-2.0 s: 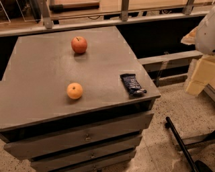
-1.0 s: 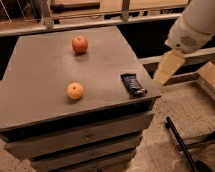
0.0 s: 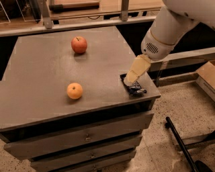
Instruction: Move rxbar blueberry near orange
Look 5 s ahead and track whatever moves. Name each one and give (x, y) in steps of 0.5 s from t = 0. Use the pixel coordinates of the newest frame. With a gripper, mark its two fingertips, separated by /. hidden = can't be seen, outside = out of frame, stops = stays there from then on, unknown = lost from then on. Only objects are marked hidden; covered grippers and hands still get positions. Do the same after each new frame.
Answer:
dark blue rxbar blueberry bar: (133, 85) (133, 85) (133, 85) (133, 85) (133, 85) (131, 86) (129, 87) (129, 87) (128, 87) (128, 82) (128, 78)
robot gripper with yellow fingers: (127, 84)/(144, 48) (123, 93)/(140, 57) (118, 98)/(137, 62) (117, 98)/(135, 67) (122, 95)/(134, 76) (125, 94)/(133, 83) (126, 94)/(131, 86) (126, 93)/(131, 85) (127, 92)/(131, 85) (127, 86)/(131, 80) (128, 80)/(131, 74)

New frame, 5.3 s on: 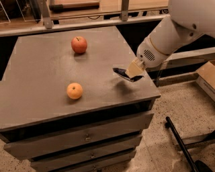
dark blue rxbar blueberry bar: (128, 75) (113, 78) (107, 80) (106, 79) (104, 74) (104, 74) (103, 76) (102, 79) (100, 82) (98, 84) (96, 86)
robot gripper with yellow fingers: (128, 76)/(131, 71) (115, 80)/(117, 75) (110, 82)/(112, 76) (109, 81)/(111, 75) (109, 78)/(109, 73) (108, 78)/(109, 73) (108, 80)/(108, 75) (107, 83)/(107, 79) (105, 86)/(105, 81) (103, 87)/(103, 82) (101, 88)/(101, 83)

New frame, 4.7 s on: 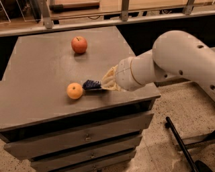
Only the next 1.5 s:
dark blue rxbar blueberry bar: (97, 85) (96, 86) (96, 89) (97, 89)
robot gripper with yellow fingers: (102, 88)/(102, 83) (101, 88)/(101, 83) (100, 96)/(100, 76) (107, 106)/(104, 62)

